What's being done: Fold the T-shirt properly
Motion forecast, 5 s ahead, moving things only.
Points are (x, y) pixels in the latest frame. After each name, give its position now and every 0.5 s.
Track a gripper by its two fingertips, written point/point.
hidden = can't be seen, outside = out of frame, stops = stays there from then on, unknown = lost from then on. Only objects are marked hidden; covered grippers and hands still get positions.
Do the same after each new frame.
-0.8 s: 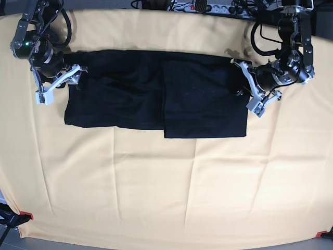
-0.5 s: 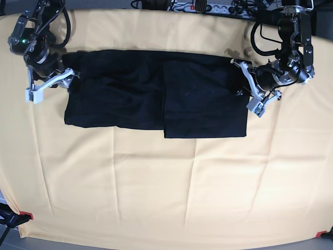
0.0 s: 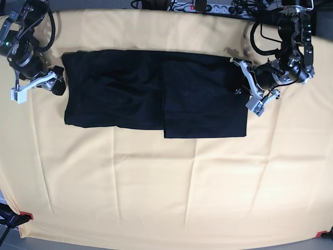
black T-shirt: (158, 93) (158, 93) (158, 93) (157, 93) (157, 92) (144, 93) (116, 100) (104, 104) (120, 103) (140, 99) (151, 92)
robot's left gripper: (226, 93)/(226, 93) (226, 93)/(226, 93) (226, 92)/(225, 92) (225, 92)/(225, 92) (225, 94)/(224, 94) (249, 117)/(248, 117) (251, 113)/(251, 113) (251, 113)/(251, 113) (245, 113)/(245, 113) stops
robot's right gripper: (63, 97)/(47, 91) (67, 101)/(58, 95) (82, 83)/(73, 82) (100, 87)/(88, 87) (104, 83)/(103, 84) (86, 93)/(84, 93) (40, 107)/(38, 108) (40, 127)/(37, 128) (94, 116)/(91, 117) (149, 101)/(147, 102) (200, 85)/(189, 110)

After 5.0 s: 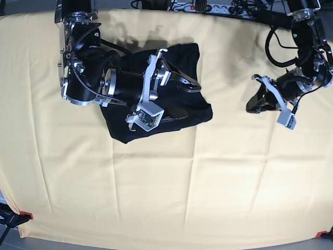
black T-shirt: (151, 92) (151, 92) (149, 93) (147, 96) (144, 103) (148, 103) (151, 103) stops
robot's left gripper: (244, 113)/(244, 113) (212, 92)/(212, 92) (155, 50)/(155, 50) (160, 76)/(160, 76) (171, 120)/(171, 120) (164, 155)/(164, 155) (197, 162)/(197, 162) (204, 111)/(204, 110) (224, 67)/(224, 67) outside outside
robot's right gripper: (200, 85)/(189, 110) (142, 131)/(141, 132) (143, 141)/(142, 142) (132, 126)/(131, 127) (124, 102)/(124, 102) (136, 76)/(136, 76) (110, 84)/(109, 85) (96, 87)/(95, 88) (83, 40)/(82, 40) outside outside

